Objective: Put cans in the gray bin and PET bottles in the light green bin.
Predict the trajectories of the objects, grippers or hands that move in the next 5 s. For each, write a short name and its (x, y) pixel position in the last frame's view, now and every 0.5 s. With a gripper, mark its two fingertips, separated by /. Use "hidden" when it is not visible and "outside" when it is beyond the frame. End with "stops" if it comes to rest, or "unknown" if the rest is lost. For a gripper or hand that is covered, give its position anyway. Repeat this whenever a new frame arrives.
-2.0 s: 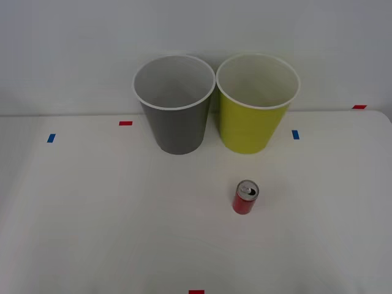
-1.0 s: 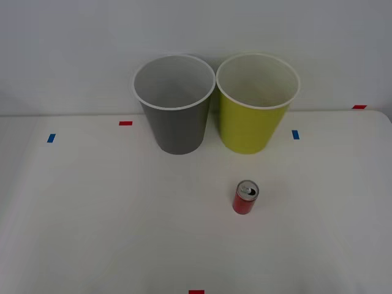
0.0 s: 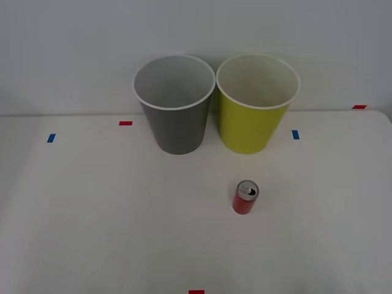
robot's right gripper: outside outside outside outside outside/(351, 281) (271, 254)/(314, 240) (246, 226)/(286, 212) (233, 205)/(271, 192) (228, 195)/(264, 183) (236, 187)/(251, 183) (242, 183)/(243, 182)

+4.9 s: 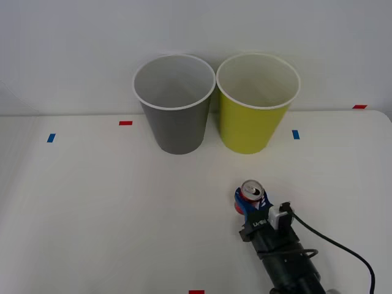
red soda can: (249, 197) (248, 182) (243, 164) (232, 133) (204, 89) (181, 57) (175, 60) (177, 96) hidden hidden hidden
robot's right gripper: (243, 185)/(245, 184) (243, 167)/(244, 167) (237, 150)/(239, 149) (225, 117)/(227, 117) (194, 70)/(195, 70) (168, 38)/(170, 38) (166, 35)/(167, 35) (159, 34)/(175, 33) (144, 43)/(185, 40) (165, 66)/(207, 58) (208, 112)/(250, 102)

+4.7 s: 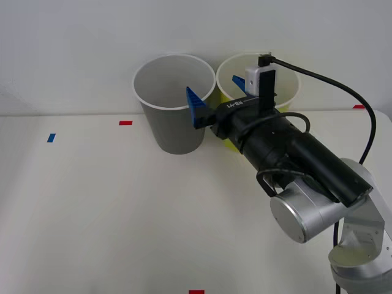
robot's right gripper: (186, 86)/(229, 75) (226, 133)/(267, 123) (238, 151)/(279, 145) (237, 157)/(276, 154) (257, 187)/(298, 183) (284, 229)/(328, 222) (304, 254)/(350, 249) (309, 266)/(355, 262) (311, 270)/(358, 266) stops

